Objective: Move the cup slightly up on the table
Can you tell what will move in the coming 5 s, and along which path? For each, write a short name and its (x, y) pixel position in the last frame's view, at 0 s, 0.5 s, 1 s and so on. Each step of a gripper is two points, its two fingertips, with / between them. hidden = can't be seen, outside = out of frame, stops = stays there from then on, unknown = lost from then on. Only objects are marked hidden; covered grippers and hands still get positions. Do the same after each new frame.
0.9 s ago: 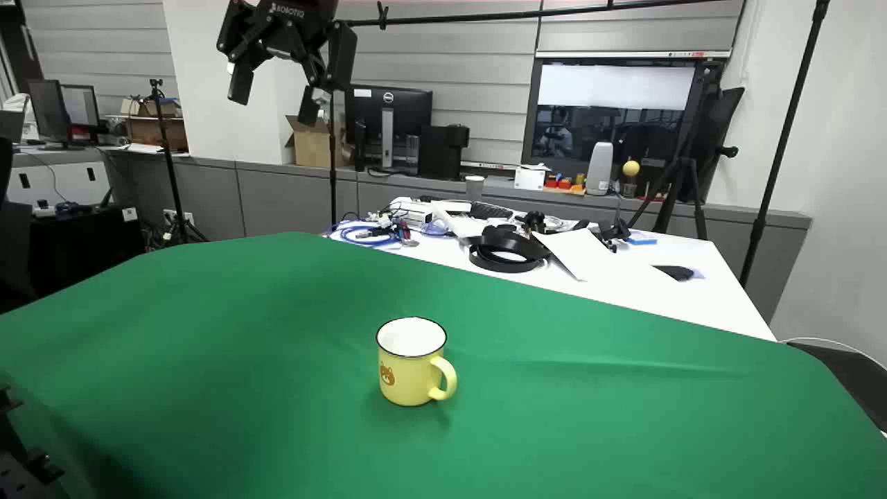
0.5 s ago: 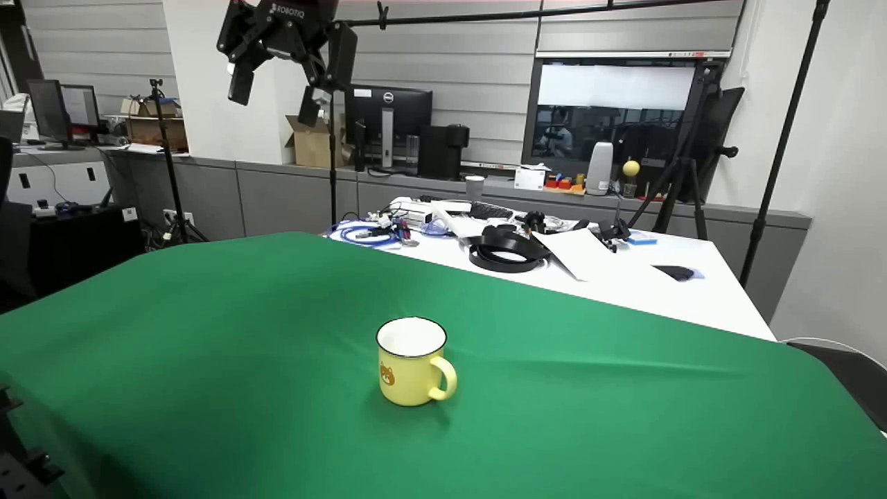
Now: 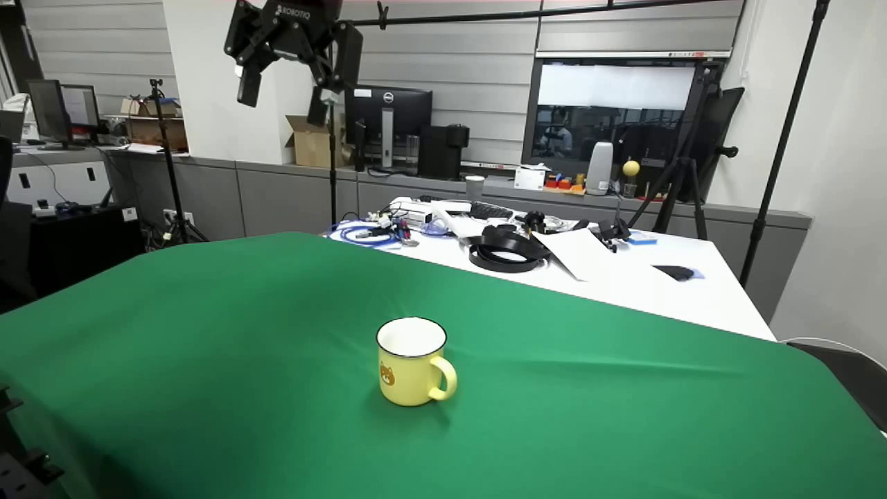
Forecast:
yellow mug with bear print: (414, 362) (414, 362) (414, 362) (414, 362) (414, 362) (414, 362) (414, 362) (414, 362) (420, 360) (428, 358) (421, 337)
black two-finger gripper: (248, 104)/(316, 125) (342, 158)/(405, 165) (385, 226)/(442, 236) (384, 268)/(437, 281) (378, 280)/(431, 292) (371, 284)/(425, 297) (366, 292)/(419, 304) (370, 316)/(412, 328) (380, 330)/(404, 339) (392, 329)/(400, 332) (392, 306)/(399, 309)

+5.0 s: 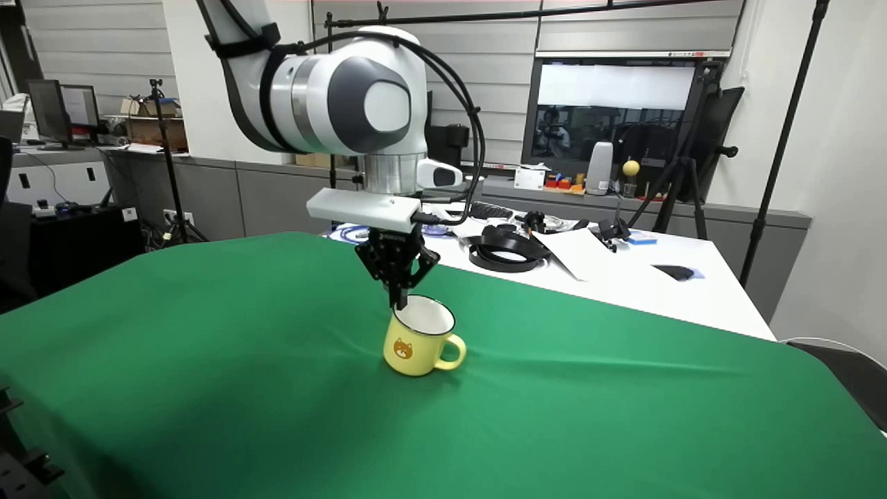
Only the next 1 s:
yellow mug with bear print: (421, 337) (402, 317) (396, 318)
black two-finger gripper: (392, 306)/(399, 309) (375, 292)/(381, 293) (354, 293)/(382, 298)

